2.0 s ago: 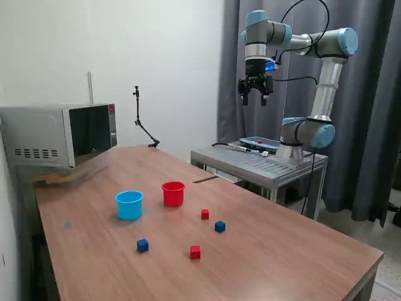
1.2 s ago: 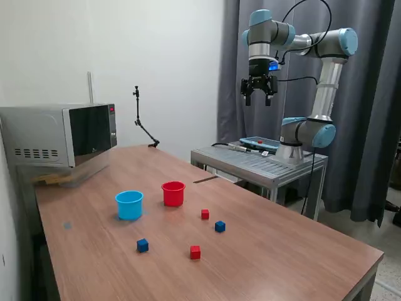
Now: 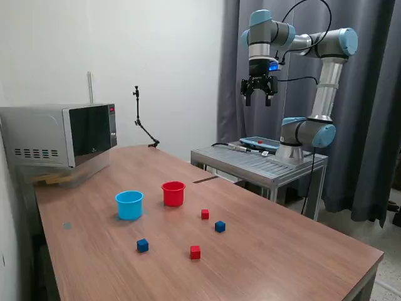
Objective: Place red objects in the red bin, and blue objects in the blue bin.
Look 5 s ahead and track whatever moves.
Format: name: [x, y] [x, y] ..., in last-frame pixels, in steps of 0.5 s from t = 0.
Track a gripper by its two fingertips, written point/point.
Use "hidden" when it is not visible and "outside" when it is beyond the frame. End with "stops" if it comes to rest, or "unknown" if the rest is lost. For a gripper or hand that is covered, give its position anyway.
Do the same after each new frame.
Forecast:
gripper: [249, 106]/[268, 106] [244, 106]/[263, 106] [226, 111]/[244, 112] [212, 131]/[231, 133] [200, 154]/[217, 159] [196, 172]/[209, 178] [210, 183]/[220, 191] [224, 191]/[232, 201] [222, 193]/[227, 203] [215, 191]/[218, 201] [210, 199]/[212, 210]

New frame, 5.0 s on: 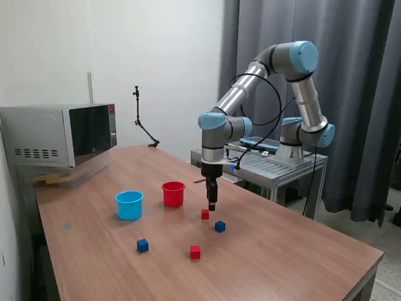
red cube: [205, 214] [205, 214] [205, 214] [205, 214] [205, 214] [204, 213] [204, 205] [202, 182] [194, 163] [183, 162] [176, 170]
gripper: [210, 199]/[212, 210] [208, 205]/[209, 217] [204, 206]/[208, 217] [203, 206]/[208, 217] [203, 205]/[207, 217] [205, 214]/[205, 214] [203, 206]/[203, 206] [203, 181]/[203, 181] [194, 162]/[194, 162] [184, 163]/[184, 163] [175, 171]/[175, 171]

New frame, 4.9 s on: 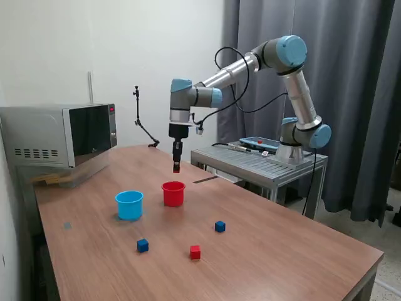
red cube: [177, 169] [172, 174] [173, 176] [174, 179] hidden hidden hidden hidden hidden hidden hidden
gripper: [176, 169]/[176, 169] [172, 175]/[172, 175] [173, 177]/[173, 177] [174, 179]/[174, 179] [175, 173]/[173, 179] [172, 171]/[171, 178] [174, 171]/[177, 177] [189, 178]/[199, 185] [193, 179]/[206, 187] [191, 188]/[206, 195] [194, 199]/[218, 205]

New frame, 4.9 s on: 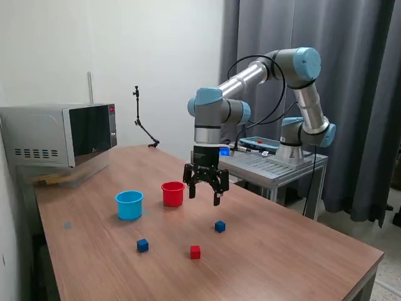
gripper: [193, 198]/[216, 205] [195, 199]/[222, 202] [178, 197]/[207, 200] [182, 212]/[212, 214] [187, 227]/[218, 228] [189, 235]/[219, 235] [189, 237]/[220, 235] [193, 245]/[224, 242] [195, 253]/[226, 249] [187, 250]/[218, 247] [179, 247]/[209, 244]

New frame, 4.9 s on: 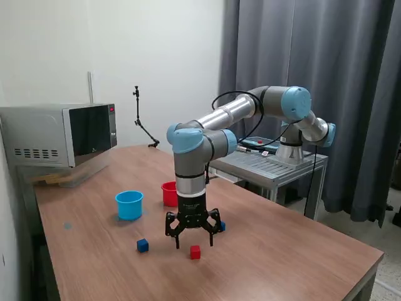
red cube: [195, 252] [195, 252] [195, 252] [195, 252] [195, 252] [197, 245] [194, 223] [183, 195] [178, 179] [181, 173] [183, 172]
gripper: [180, 247]/[210, 245] [178, 248]/[209, 246] [181, 252]/[211, 249] [191, 254]/[203, 253] [196, 255]/[196, 255] [198, 251]/[198, 251] [199, 228]/[199, 228] [185, 199]/[185, 199] [176, 181]/[176, 181] [184, 176]/[184, 176] [183, 173]/[183, 173]

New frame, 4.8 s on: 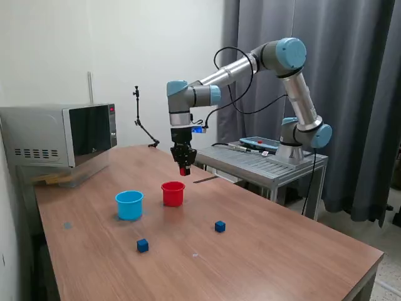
red cube: [184, 171] [180, 173] [176, 176] [174, 178] hidden hidden hidden hidden hidden hidden hidden
gripper: [185, 174]/[185, 174] [177, 170]/[177, 170] [176, 178]/[176, 178] [175, 181]/[175, 181] [174, 182]/[174, 182] [169, 177]/[178, 182] [178, 181]/[189, 187] [191, 187]/[206, 194] [204, 192]/[220, 199] [216, 197]/[234, 205] [217, 210]/[235, 219]

